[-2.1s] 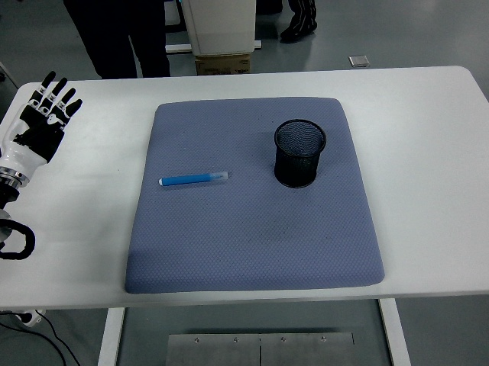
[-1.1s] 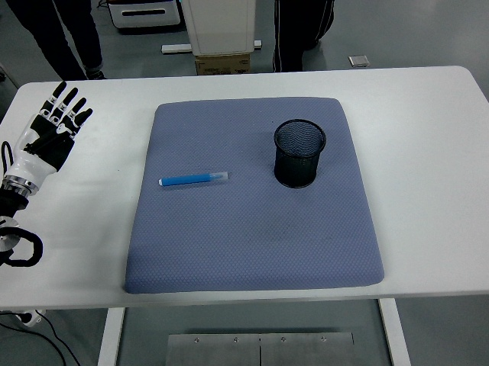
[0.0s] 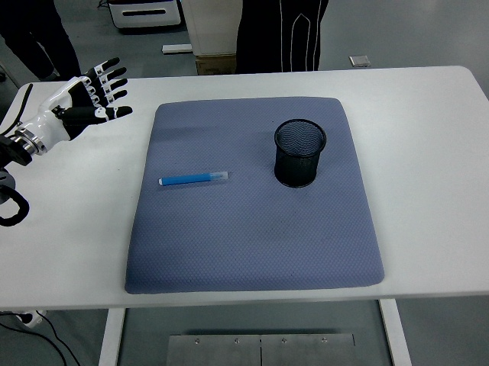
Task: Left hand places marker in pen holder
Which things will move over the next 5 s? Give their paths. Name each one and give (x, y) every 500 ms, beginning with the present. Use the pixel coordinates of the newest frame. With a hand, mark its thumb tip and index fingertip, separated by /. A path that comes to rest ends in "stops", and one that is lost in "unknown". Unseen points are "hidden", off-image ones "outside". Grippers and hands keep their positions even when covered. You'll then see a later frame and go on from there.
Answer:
black and white robot hand: (131, 111)/(127, 92) (167, 145)/(173, 105) (182, 171)/(202, 119) (183, 188)/(213, 135) (183, 196)/(219, 145) (185, 201)/(223, 153) (185, 201)/(224, 160) (190, 199)/(226, 167) (191, 196)/(226, 169) (193, 195)/(225, 173) (197, 193)/(221, 180)

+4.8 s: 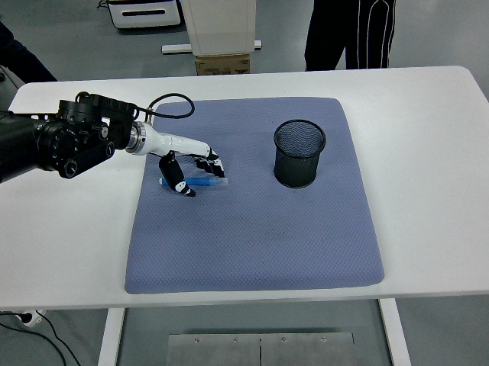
blue marker with clear cap: (194, 181) (196, 184) (199, 180) (202, 174) (205, 165) (209, 159) (214, 154) (218, 147) (232, 129) (259, 110) (284, 102)
black and white robot hand: (195, 195)/(224, 177) (201, 190)/(218, 184) (203, 187)/(216, 185) (205, 182)/(217, 181) (209, 174)/(220, 173) (213, 167)/(224, 165) (217, 162)/(228, 161) (222, 155)/(233, 153) (237, 136)/(248, 133) (265, 117)/(276, 110) (291, 108)/(301, 99)

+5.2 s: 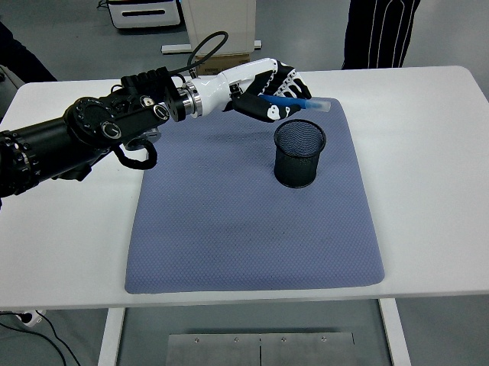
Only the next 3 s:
blue marker with clear cap: (293, 102) (316, 105) (324, 115) (319, 113) (299, 145) (302, 149) (302, 149)
black and white robot hand: (300, 108)/(310, 98) (321, 110)/(329, 97) (326, 120)/(335, 106) (323, 112)/(329, 96) (318, 110)/(313, 86) (237, 79)/(226, 56) (163, 94)/(152, 85)

